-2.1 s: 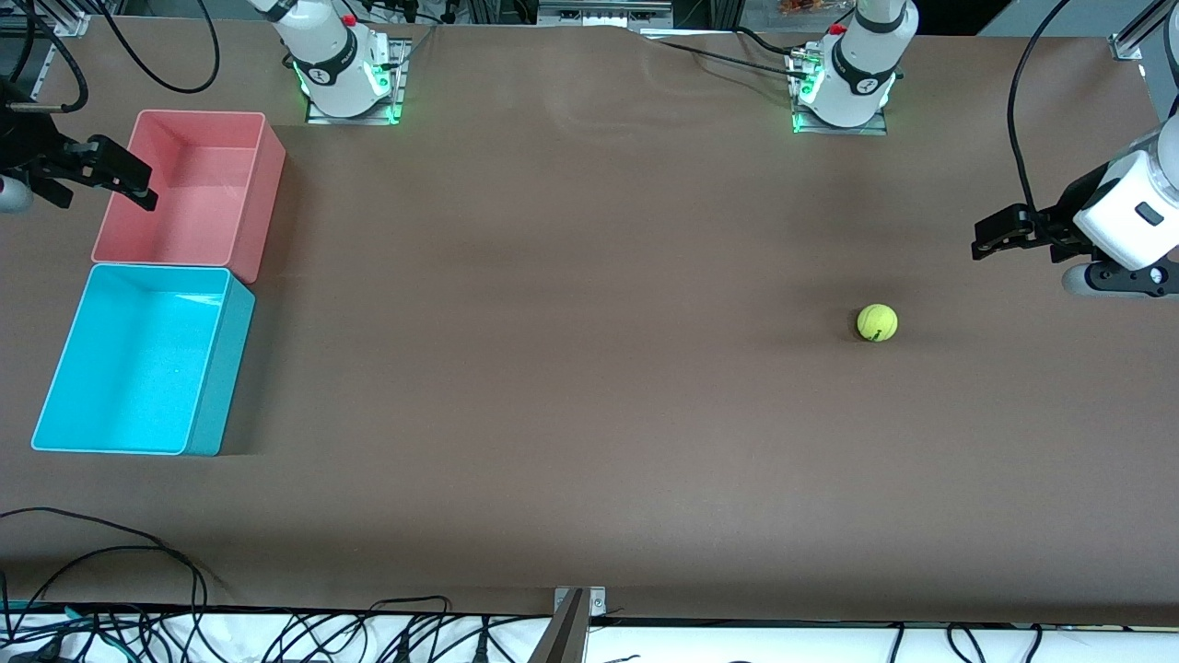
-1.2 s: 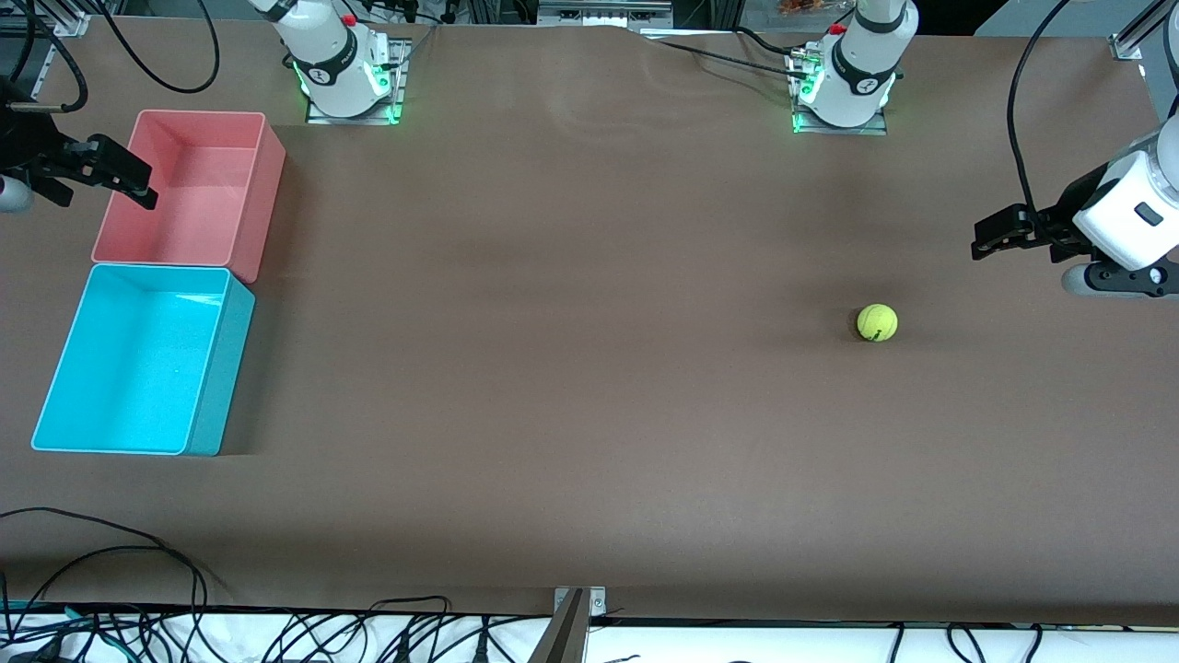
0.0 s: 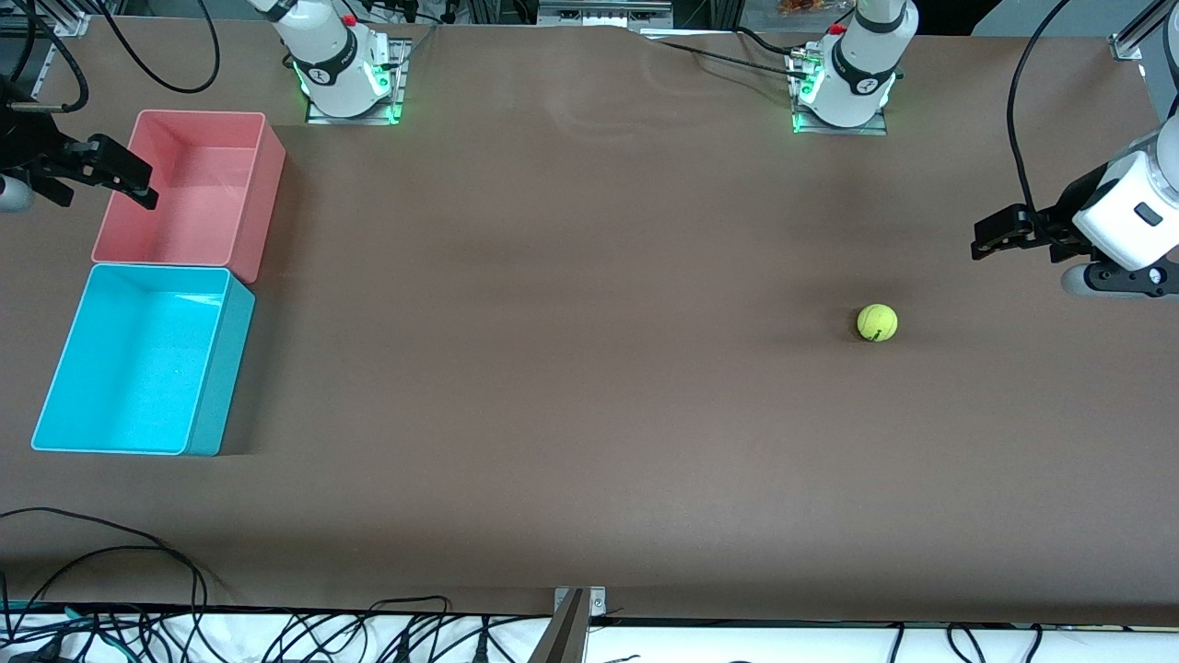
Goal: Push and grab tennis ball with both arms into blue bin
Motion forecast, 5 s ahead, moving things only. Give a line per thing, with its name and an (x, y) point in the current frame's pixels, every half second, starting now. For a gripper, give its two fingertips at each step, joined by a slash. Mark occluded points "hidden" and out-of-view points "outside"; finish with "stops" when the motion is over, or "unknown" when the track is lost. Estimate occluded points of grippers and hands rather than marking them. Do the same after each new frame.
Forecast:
robot's left gripper: (977, 251)/(1049, 254) (977, 251)/(1049, 254) (977, 251)/(1049, 254) (977, 251)/(1049, 254) (977, 251)/(1049, 254) (977, 251)/(1049, 254) (977, 251)/(1049, 254) (976, 251)/(1048, 254) (977, 252)/(1049, 255) (980, 253)/(1044, 256) (1015, 262)/(1025, 262)

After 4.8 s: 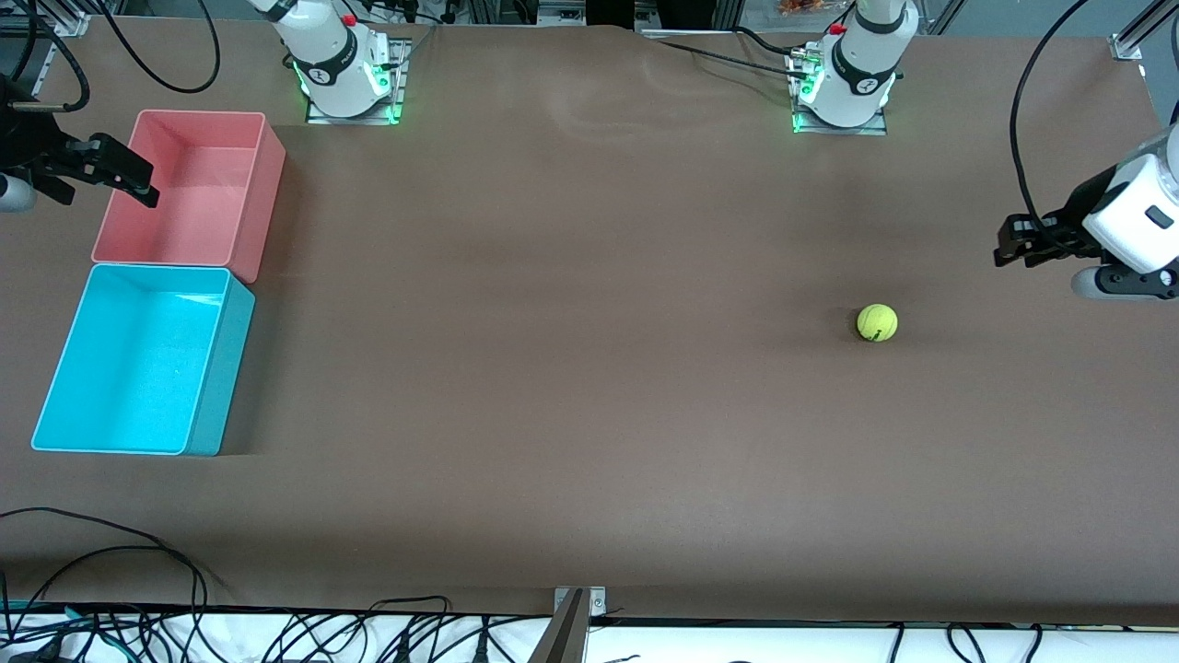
yellow tennis ball: (877, 322) (877, 322) (877, 322) (877, 322) (877, 322) (877, 322) (877, 322) (877, 322) (841, 321) (760, 318) (671, 313)
robot's left gripper: (997, 258)/(1028, 258) (1003, 276)/(1003, 276) (988, 316)/(989, 315) (965, 336)/(965, 335) (932, 327)/(932, 326) (908, 318)/(908, 317) (913, 323)/(913, 323) (944, 320)/(944, 320) (879, 322)/(879, 322) (862, 318)/(862, 318) (900, 333)/(900, 332)

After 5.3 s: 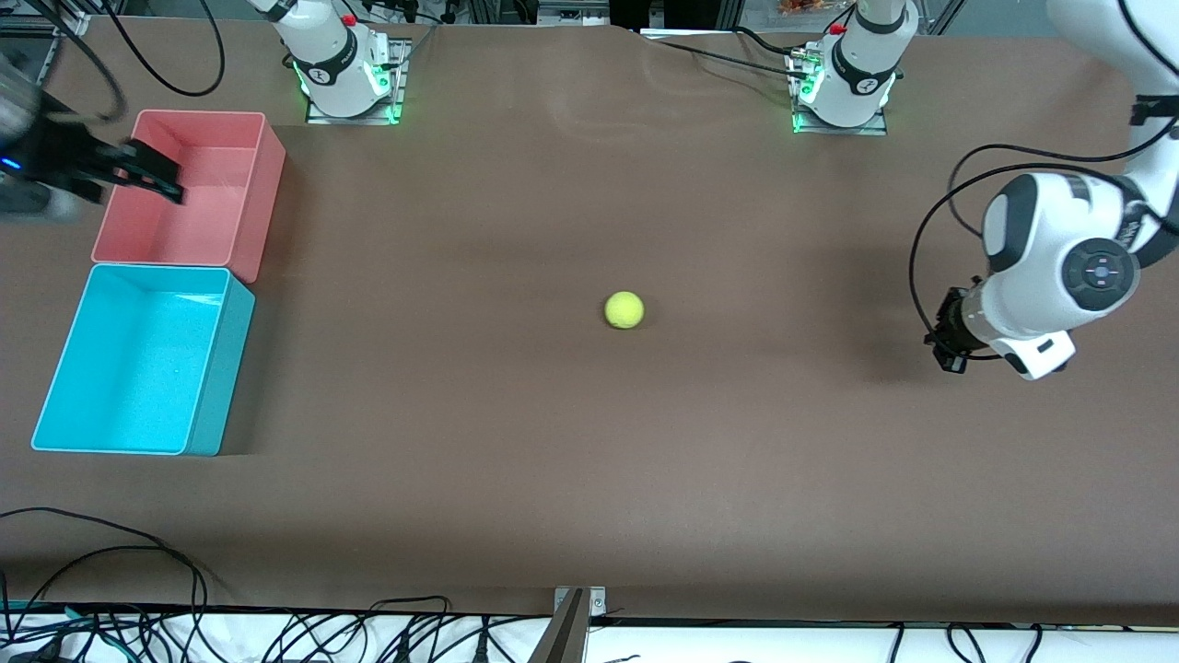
yellow tennis ball: (625, 309) (568, 306) (523, 304) (498, 304) (494, 304) (501, 304) (505, 304) (505, 303) (491, 302) (419, 304) (269, 306)
robot's left gripper: (928, 341)/(928, 341) (964, 335)/(964, 334) (997, 317)/(1000, 316) (1000, 300)/(1033, 302) (989, 294)/(1061, 299) (1004, 294)/(1079, 299) stops
robot's right gripper: (106, 198)/(181, 198) (172, 240)/(239, 237) (252, 244)/(316, 233) (371, 269)/(428, 261) (443, 275)/(495, 271) (459, 296)/(507, 292) (476, 307)/(522, 302) (490, 307)/(521, 303) (478, 302)/(511, 299) (407, 296)/(446, 291) (243, 304)/(286, 294)

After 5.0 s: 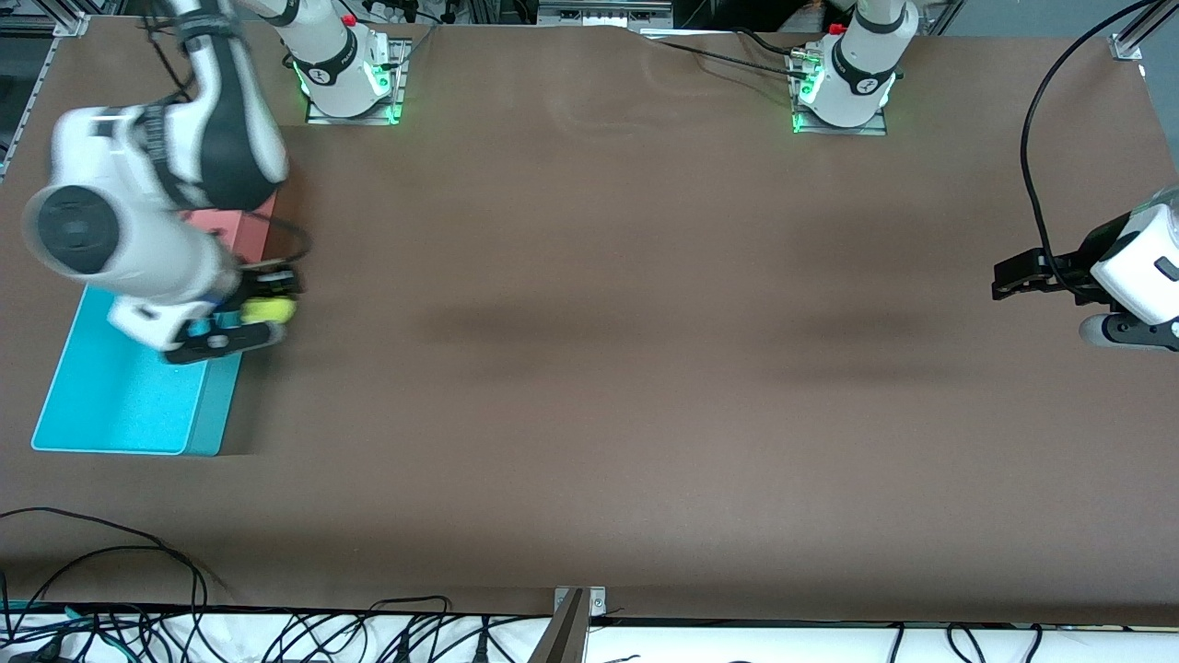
yellow tennis ball: (269, 306) (181, 311) (167, 319) (189, 321) stops
robot's left gripper: (998, 290)/(1074, 296) (999, 290)/(1075, 296) (1007, 289)/(1083, 294) (1002, 281)/(1079, 287) (1003, 262)/(1077, 265) (986, 245)/(1058, 249) (996, 229)/(1070, 234) stops
robot's right gripper: (243, 304)/(286, 294) (138, 314)/(180, 303) (157, 324)/(190, 313) (181, 321)/(208, 312) (179, 325)/(217, 313) (156, 331)/(196, 315) (102, 301)/(149, 286) (136, 287)/(205, 276) (116, 294)/(191, 294) (102, 243)/(169, 241) (117, 211)/(187, 215)

